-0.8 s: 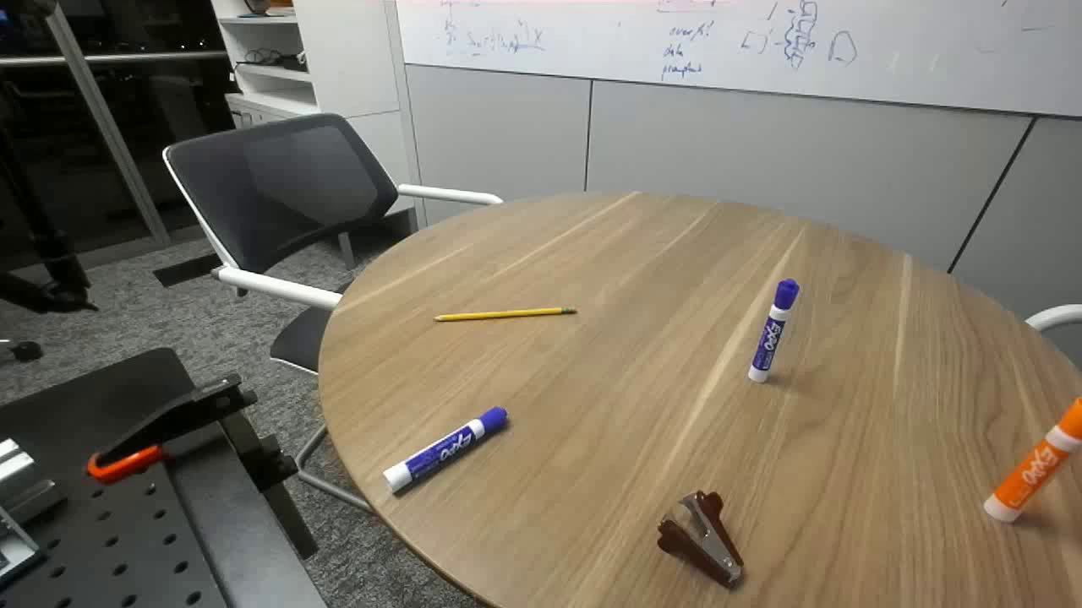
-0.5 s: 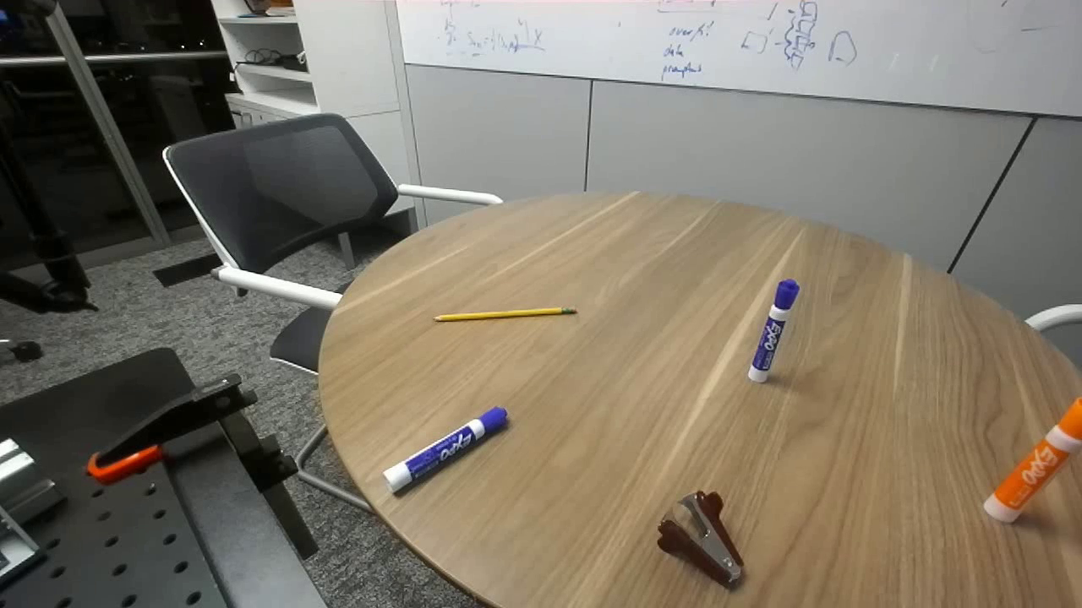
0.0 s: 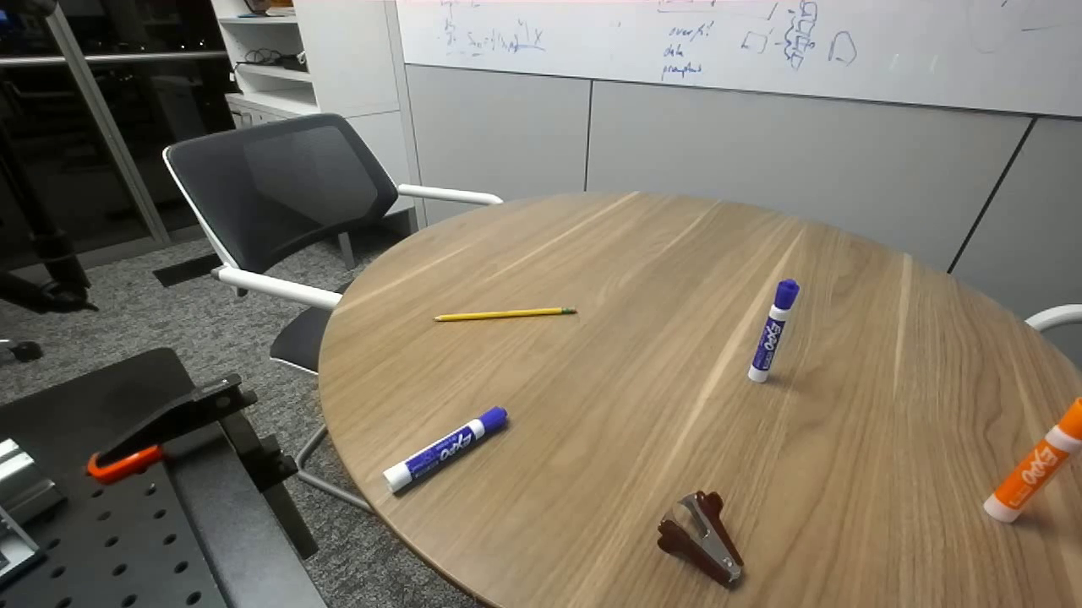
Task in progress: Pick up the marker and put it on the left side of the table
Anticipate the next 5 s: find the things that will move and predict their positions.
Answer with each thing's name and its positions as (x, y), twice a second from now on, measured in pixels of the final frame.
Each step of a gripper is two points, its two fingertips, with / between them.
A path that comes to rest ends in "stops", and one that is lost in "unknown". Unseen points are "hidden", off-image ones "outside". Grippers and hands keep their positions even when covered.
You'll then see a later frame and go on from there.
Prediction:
blue Expo marker: (446, 449) (446, 449) (446, 449) (446, 449) (446, 449) (446, 449) (444, 447) (433, 425) (435, 387) (429, 305) (423, 224)
gripper: outside outside (281, 32)/(223, 54) (391, 356)/(341, 288) (453, 449)/(411, 376) (459, 463)/(422, 395) (460, 471)/(434, 419) (459, 441)/(452, 428) (467, 408)/(464, 402) (488, 321)/(485, 316) (452, 201)/(451, 198)

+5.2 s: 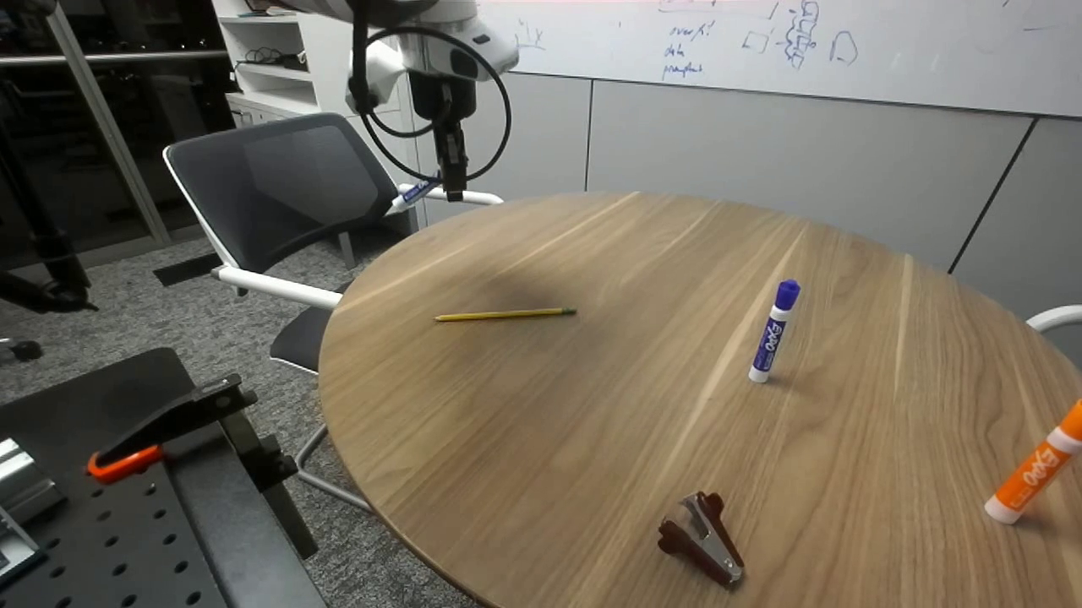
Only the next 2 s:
blue Expo marker: (421, 191) (462, 236) (476, 246) (482, 247) (489, 248)
gripper: (455, 202)/(454, 199) (492, 257)/(491, 254) (500, 251)/(498, 244) (511, 243)/(505, 221) (501, 224)/(489, 199)

